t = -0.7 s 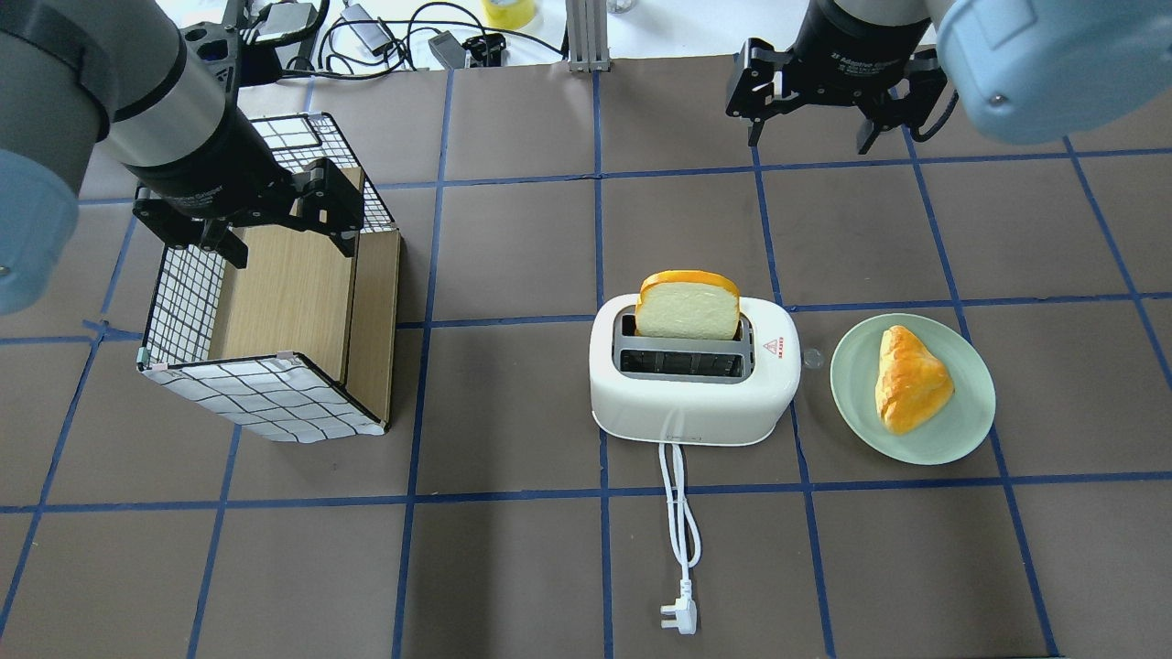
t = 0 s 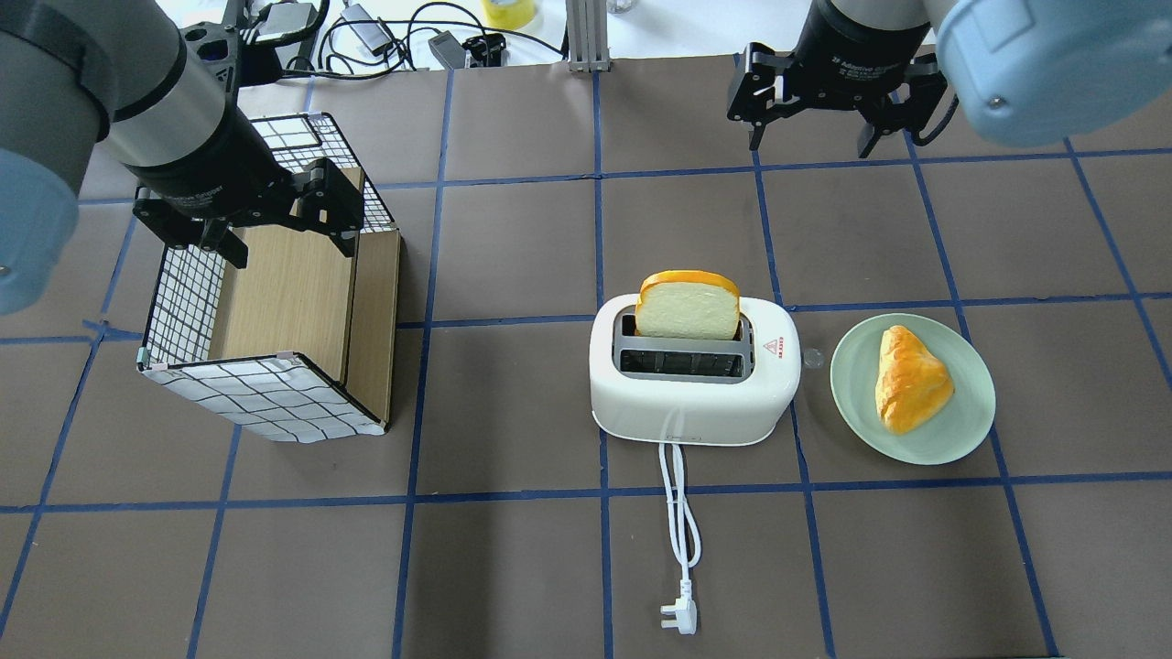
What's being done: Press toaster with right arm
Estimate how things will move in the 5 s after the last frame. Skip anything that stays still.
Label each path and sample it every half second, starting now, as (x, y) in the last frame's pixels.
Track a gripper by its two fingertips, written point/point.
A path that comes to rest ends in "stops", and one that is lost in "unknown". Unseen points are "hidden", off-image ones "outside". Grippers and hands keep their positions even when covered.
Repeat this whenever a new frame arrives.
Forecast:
slice of bread: (689, 311) (689, 311) (689, 311) (689, 311) (689, 311) (689, 313) (688, 319) (687, 324) (687, 329) stops
right gripper: (753, 148)/(862, 156) (792, 202)/(875, 207) (822, 261)/(865, 264) (833, 319)/(844, 322) (824, 359)/(834, 363) (814, 361)/(823, 364) (812, 362)/(821, 365) (809, 364)/(819, 367) stops

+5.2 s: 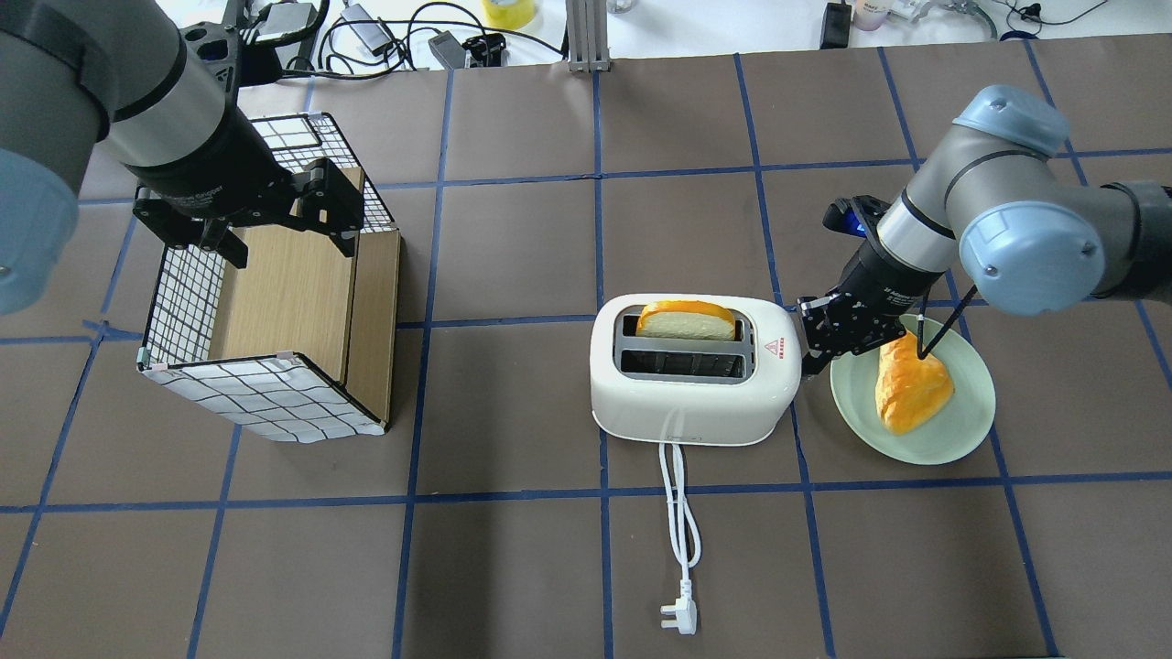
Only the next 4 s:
slice of bread: (687, 337) (688, 313) stops
right gripper: (806, 372)/(815, 373) (825, 326)/(834, 329) (867, 258)/(878, 261) (883, 194)/(894, 198) (853, 151)/(905, 157) (814, 106)/(930, 117) (808, 108)/(922, 117) (804, 117)/(917, 126) (804, 119)/(917, 128)

